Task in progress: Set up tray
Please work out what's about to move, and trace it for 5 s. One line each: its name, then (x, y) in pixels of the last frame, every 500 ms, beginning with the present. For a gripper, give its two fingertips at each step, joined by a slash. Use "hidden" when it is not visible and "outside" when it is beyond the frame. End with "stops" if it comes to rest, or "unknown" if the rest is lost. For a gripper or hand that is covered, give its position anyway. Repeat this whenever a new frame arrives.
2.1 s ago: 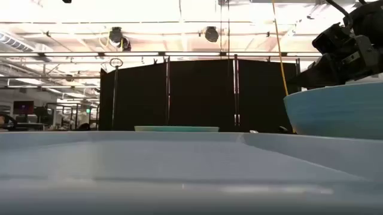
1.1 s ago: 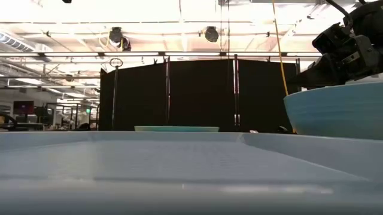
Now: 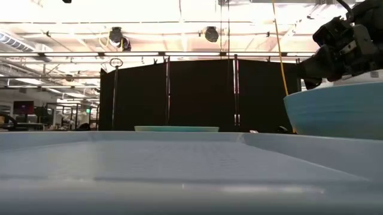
teal plate: (177, 132) (177, 132) (177, 132) (177, 132) (177, 132) (177, 132) (177, 132) (177, 132) (177, 132) (174, 130) (162, 120)
robot's left gripper: outside outside (116, 14)/(114, 9) (144, 41)/(144, 38) (157, 50)/(157, 48) (143, 92)/(143, 93) (147, 103)/(145, 105) (142, 120)/(138, 125) (145, 120)/(142, 125) (146, 127)/(143, 132) (149, 127)/(149, 128)
robot's right gripper: (285, 86)/(285, 86) (283, 81)/(283, 81) (293, 55)/(293, 55) (284, 50)/(284, 50) outside outside outside outside outside outside outside

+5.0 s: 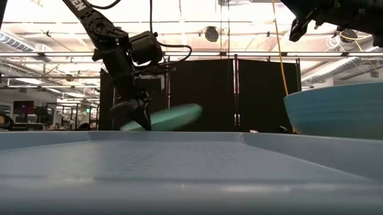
teal plate: (162, 120) (157, 121) (153, 104) (147, 100) (134, 104) (121, 121) (129, 116) (133, 124) (137, 124) (138, 133) (139, 136)
robot's left gripper: (149, 127)/(149, 128) (147, 122)/(147, 123) (136, 101)/(135, 102) (115, 89)/(114, 89) (81, 88)/(80, 88) (50, 114)/(49, 114) (41, 123)/(39, 123) (37, 115)/(35, 115) (52, 114)/(45, 113) (64, 112)/(46, 110) (93, 112)/(72, 111)
robot's right gripper: outside outside (268, 4)/(268, 4) (267, 5)/(267, 5) (267, 5)/(267, 5) (267, 5)/(267, 5) (266, 6)/(266, 6) (265, 8)/(265, 8) (265, 8)/(265, 8) (265, 9)/(265, 9) (262, 11)/(262, 11)

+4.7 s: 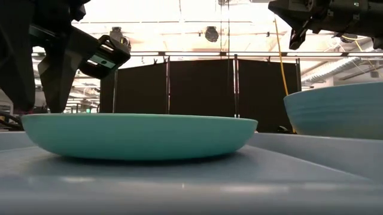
blue bowl: (344, 116) (344, 116) (344, 116) (344, 116) (344, 116) (344, 116) (336, 116) (323, 112) (294, 100) (238, 85) (182, 70)
robot's left gripper: (67, 113)/(41, 109) (112, 86)/(98, 85) (105, 17)/(99, 13) outside outside outside outside (88, 2)/outside (88, 4)/outside stops
robot's right gripper: (265, 9)/(265, 9) (250, 10)/(249, 13) (252, 13)/(247, 23) (293, 39)/(282, 56) (330, 55)/(318, 76) (344, 88)/(328, 105) (345, 100)/(339, 105) (335, 99)/(334, 100) (293, 52)/(293, 52) (249, 35)/(249, 35) (191, 41)/(191, 41)

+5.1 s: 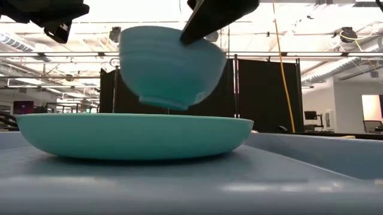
blue bowl: (171, 67) (163, 77) (155, 87) (147, 92) (139, 96) (135, 98) stops
robot's left gripper: (88, 6)/outside (88, 9)/(82, 2) (88, 10)/(82, 4) (87, 12)/(81, 6) (87, 12)/(81, 6) (87, 13)/(81, 7) (87, 18)/(81, 12) (86, 19)/(81, 13) (99, 25)/(95, 20) (114, 36)/(112, 32) (119, 39)/(118, 34)
robot's right gripper: (182, 49)/(182, 49) (174, 50)/(174, 50) (166, 66)/(166, 66) (168, 75)/(167, 76) (160, 64)/(158, 66) (160, 66)/(158, 68) (181, 22)/(179, 24) outside outside outside outside

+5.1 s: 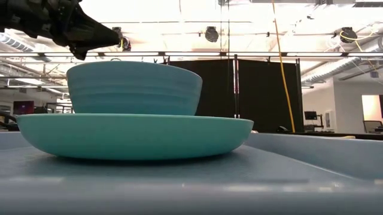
pink cup: hidden hidden hidden hidden hidden hidden hidden (345, 60) (298, 42) (302, 59) (303, 74)
robot's left gripper: (120, 39)/(119, 35) (124, 42)/(123, 38) (125, 42)/(123, 38) (125, 42)/(123, 38) (125, 42)/(123, 38) (125, 42)/(123, 38) (123, 46)/(122, 42) (119, 54)/(117, 50) (114, 55)/(112, 51) stops
robot's right gripper: outside outside outside outside outside outside outside (375, 23)/(375, 23) outside outside (352, 29)/(352, 29)

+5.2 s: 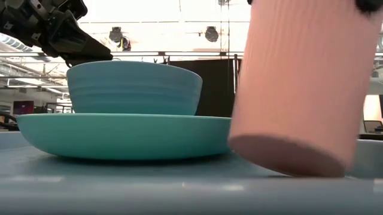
pink cup: (304, 81) (287, 81) (296, 82) (307, 84) (311, 83) (310, 81) (306, 78) (263, 82) (267, 84) stops
robot's right gripper: (351, 37)/(351, 37) (345, 33)/(345, 33) outside (382, 31)/(380, 31) (364, 50)/(364, 51) (378, 52)/(369, 55) outside/(338, 40) outside/(312, 20) outside outside (231, 15)/(228, 18)

